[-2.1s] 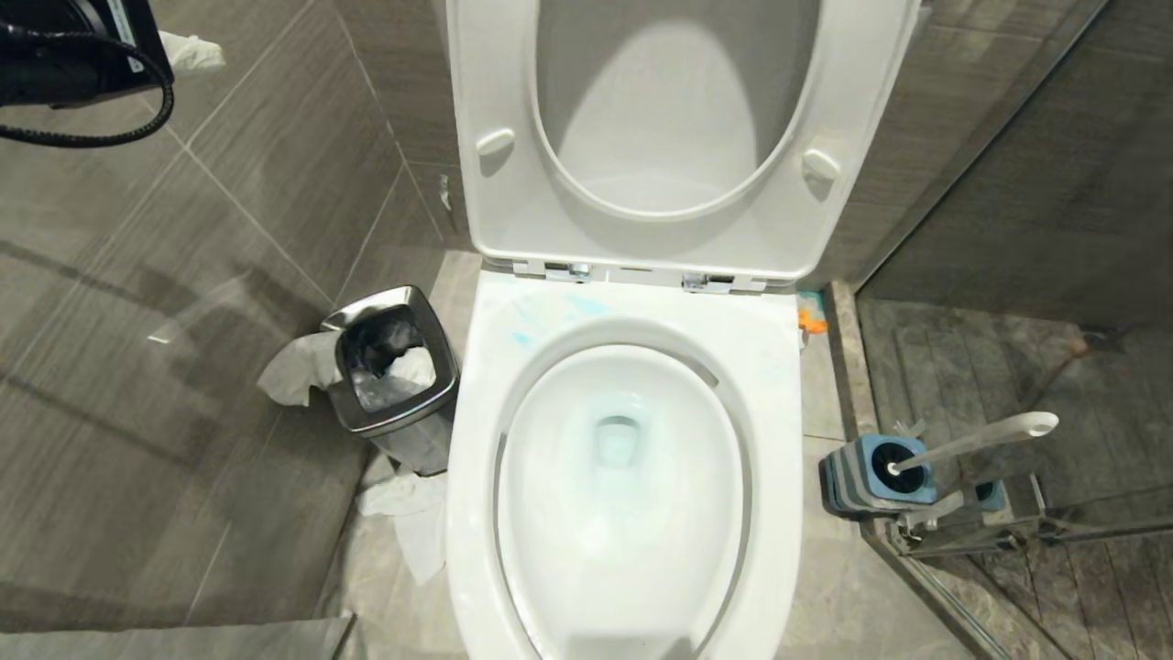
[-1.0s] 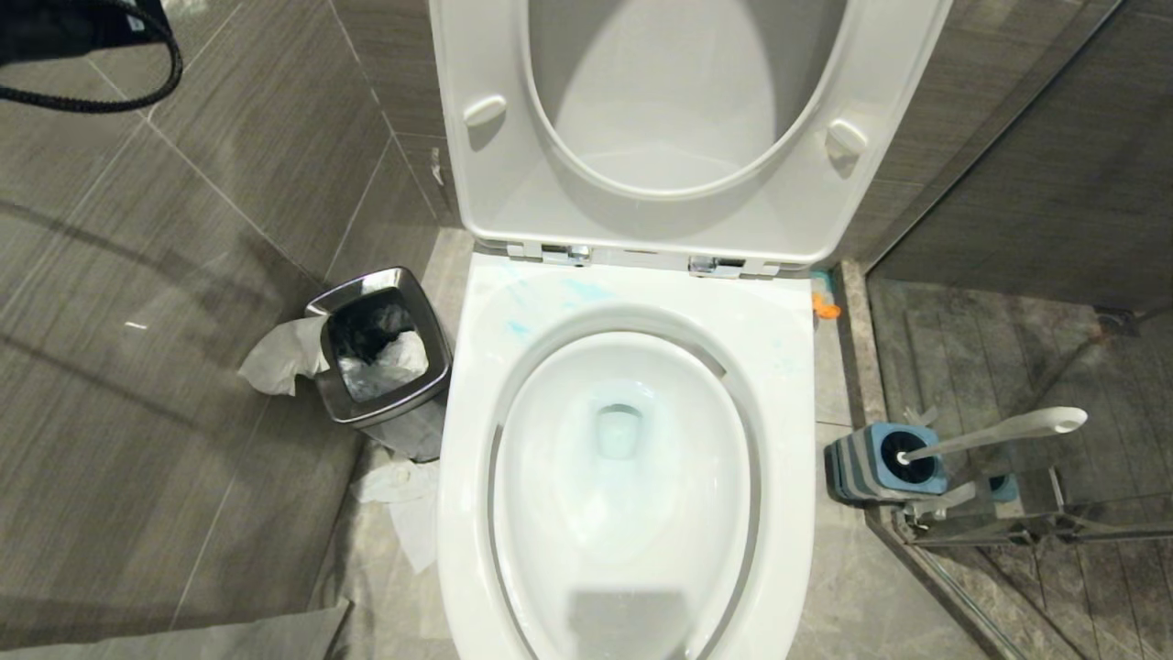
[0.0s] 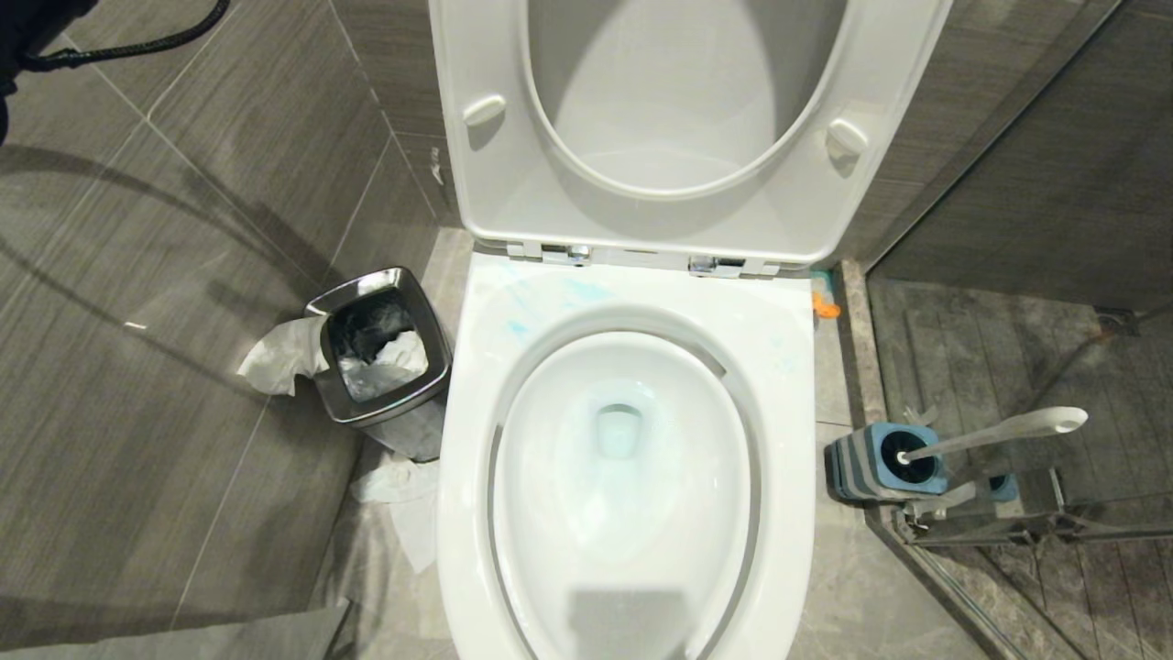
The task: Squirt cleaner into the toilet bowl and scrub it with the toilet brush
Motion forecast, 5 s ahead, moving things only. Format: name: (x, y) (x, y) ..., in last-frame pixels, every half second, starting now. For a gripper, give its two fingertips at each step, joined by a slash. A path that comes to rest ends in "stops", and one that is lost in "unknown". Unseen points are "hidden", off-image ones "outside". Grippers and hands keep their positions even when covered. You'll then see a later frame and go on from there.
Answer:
robot's left gripper: outside outside outside outside outside (439, 5)/(441, 5) (431, 1)/(433, 1) outside outside outside (168, 101)/(169, 98)

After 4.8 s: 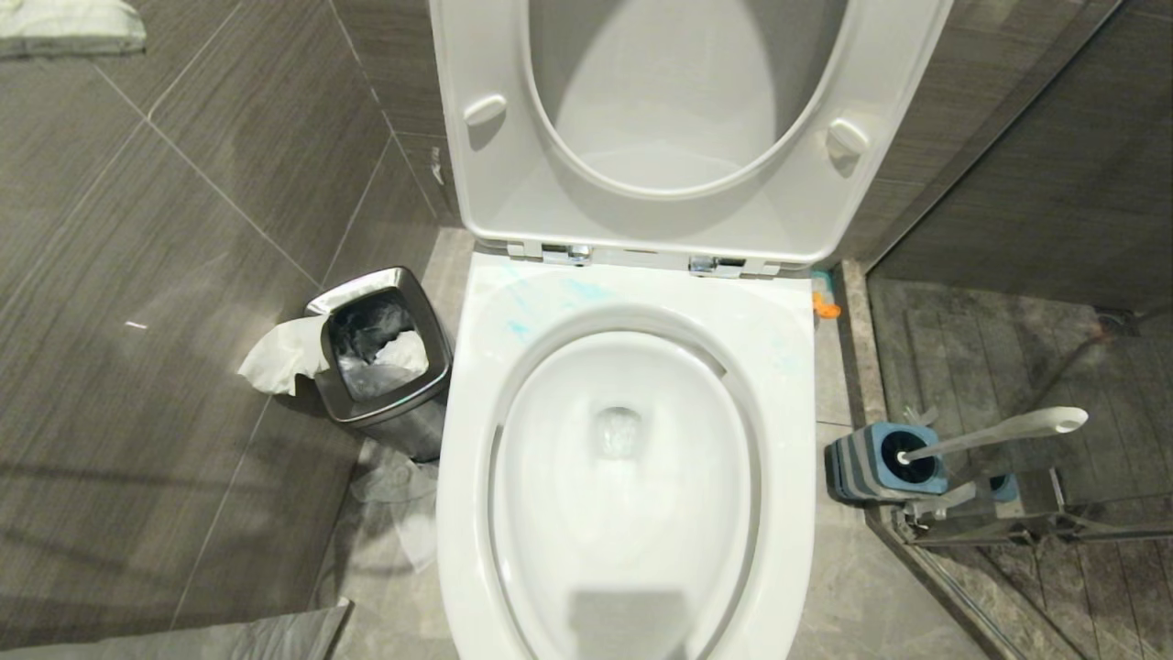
robot's left gripper: (138, 24)/(138, 21) (164, 110)/(165, 108) (202, 47)/(203, 45) (255, 60)/(256, 59) (257, 53)/(258, 52) (231, 64)/(232, 63) (231, 68)/(232, 67) (249, 79)/(249, 79) (319, 78)/(320, 78) (389, 64)/(390, 63) (430, 56)/(431, 56)

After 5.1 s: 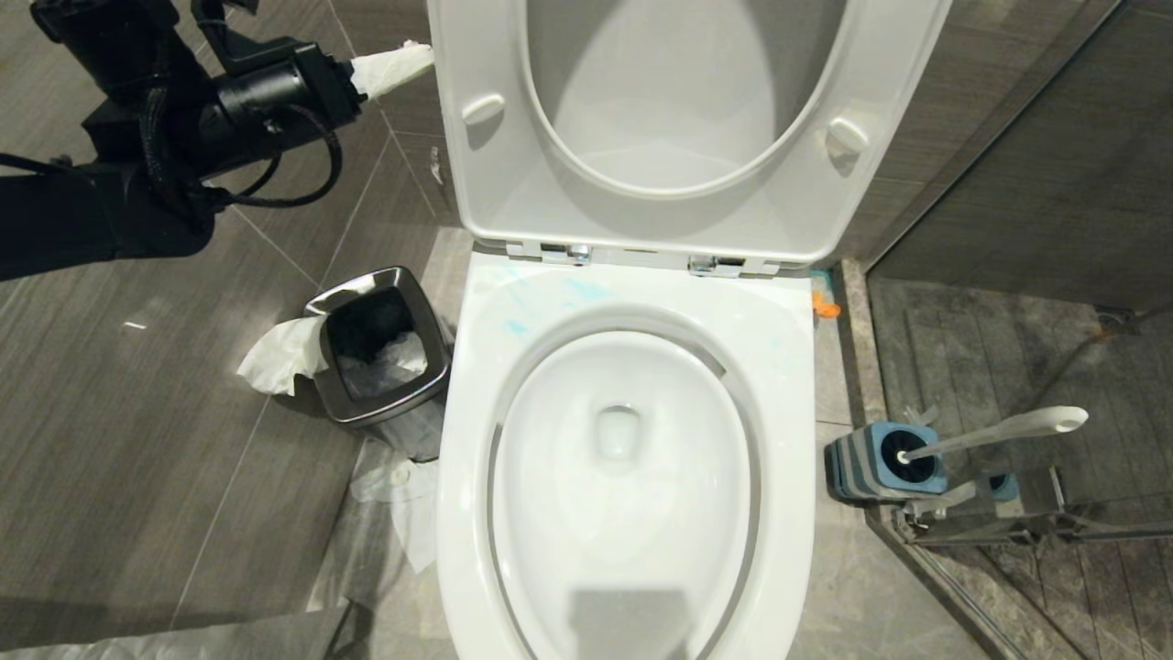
robot's left gripper: (433, 54)/(434, 54) (462, 36)/(463, 36) (469, 48)/(469, 48) (450, 59)/(450, 59) (410, 80)/(410, 80) (381, 86)/(380, 85) (406, 67)/(406, 68) (408, 63)/(408, 63) (434, 63)/(435, 62) (452, 55)/(453, 55) (473, 67)/(474, 66)

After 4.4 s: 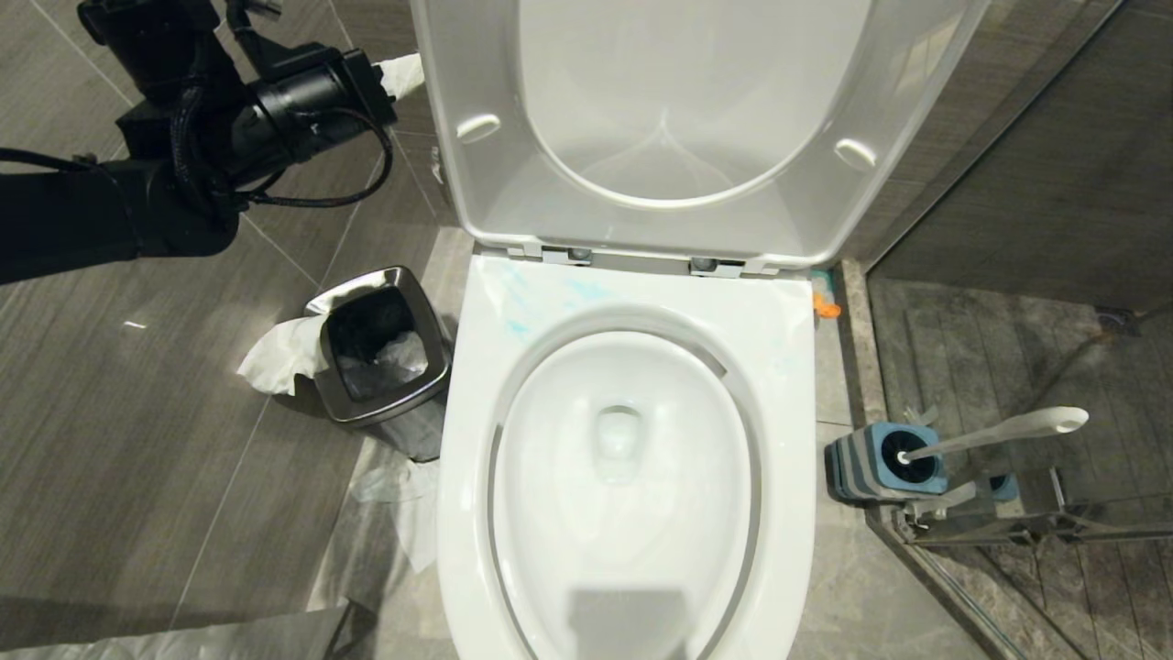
white toilet seat: (684, 101) (690, 100) (697, 100) (704, 108) (716, 152) (728, 196) (736, 322) (714, 382) (682, 390) (664, 397) (660, 418)
white toilet lid: (687, 90) (694, 88) (702, 86) (709, 84) (719, 83) (729, 81) (733, 89) (731, 102) (704, 136) (683, 175) (681, 201)
robot's left gripper: (449, 56)/(450, 56) (469, 63)/(470, 63) (473, 74)/(473, 74) (434, 116)/(433, 115) (383, 177)/(382, 176) (334, 181)/(332, 180) outside outside stops

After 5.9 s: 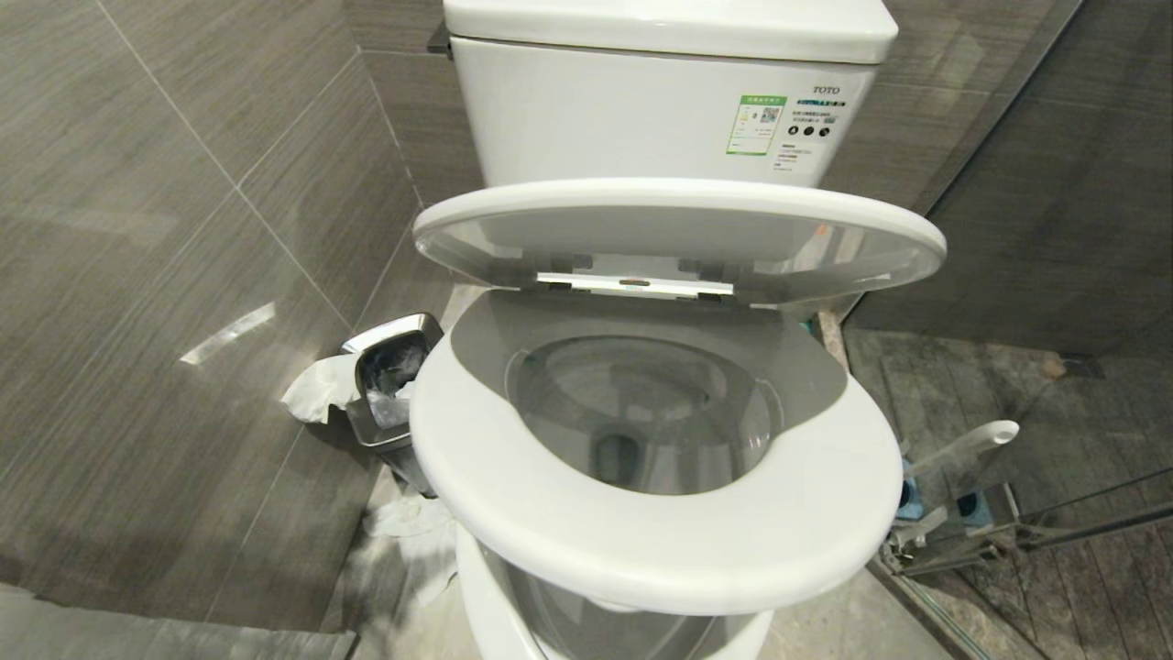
white toilet seat: (656, 449) (654, 461) (652, 471) (650, 480) (645, 491) hidden hidden hidden hidden hidden hidden
white toilet lid: (678, 240) (676, 260) (673, 290) (666, 366) (650, 464) (638, 477) stops
robot's left gripper: outside (293, 28)/(295, 28) (408, 140)/(410, 141) (469, 314)/(471, 315) (543, 410)/(544, 411) (557, 471)/(559, 472) (559, 516)/(560, 518) (560, 494)/(562, 496) (497, 407)/(499, 408) (402, 184)/(404, 184) outside

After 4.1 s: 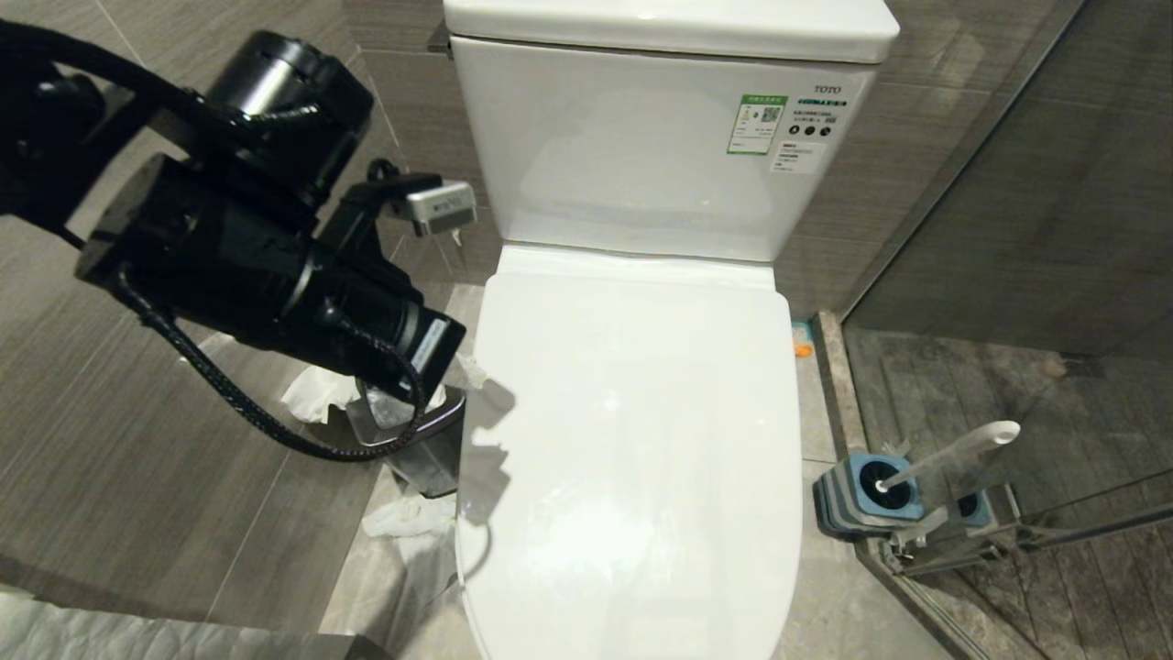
robot's left gripper: (477, 375)/(479, 376) (332, 84)/(335, 84) outside outside outside outside outside outside stops

